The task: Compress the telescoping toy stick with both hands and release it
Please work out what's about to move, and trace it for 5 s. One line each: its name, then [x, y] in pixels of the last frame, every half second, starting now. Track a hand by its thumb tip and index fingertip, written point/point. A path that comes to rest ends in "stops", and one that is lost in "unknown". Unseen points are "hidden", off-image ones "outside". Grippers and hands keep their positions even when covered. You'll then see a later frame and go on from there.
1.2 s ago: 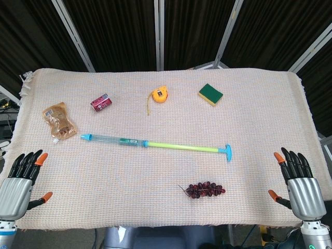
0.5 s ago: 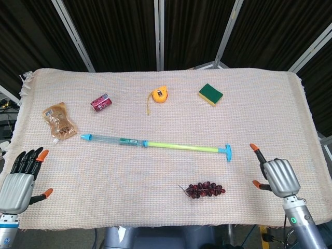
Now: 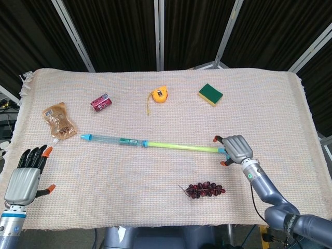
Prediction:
blue and green telescoping toy stick: [156, 145] [156, 145] [156, 145] [157, 145] [156, 145] [157, 145] [160, 145] [161, 144] [161, 144] [161, 142] [162, 140]
left robot hand: [54, 186]/[51, 147] [53, 185]/[50, 147] [53, 185]/[51, 148] [54, 186]/[52, 148] [61, 174]/[60, 137] [87, 155]/[93, 132] [104, 149]/[109, 132] [106, 145]/[109, 134] [106, 144]/[109, 135] [107, 142]/[110, 135] [115, 141]/[117, 134]
right robot hand: [221, 163]/[214, 141] [218, 155]/[215, 143] [219, 155]/[216, 146] [220, 155]/[218, 147] [219, 155]/[218, 148] [221, 153]/[220, 146] [223, 152]/[222, 145] [224, 151]/[224, 145] [225, 151]/[224, 144] [224, 149]/[223, 143] [218, 147]/[217, 140]

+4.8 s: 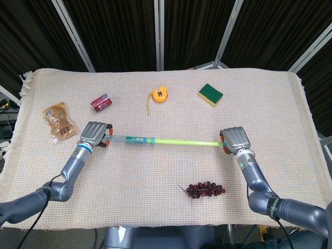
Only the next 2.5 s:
blue and green telescoping toy stick: [162, 141] [163, 139] [163, 142] [165, 143] [165, 148] [165, 149]
left robot hand: [108, 142]/[111, 134] [125, 140]/[127, 132] [136, 143]/[139, 135] [135, 145]/[138, 132] [116, 146]/[121, 115] [81, 153]/[79, 116]
right robot hand: [224, 148]/[223, 141] [209, 146]/[208, 139] [199, 147]/[197, 141] [201, 148]/[197, 134] [221, 153]/[213, 120] [247, 157]/[244, 121]

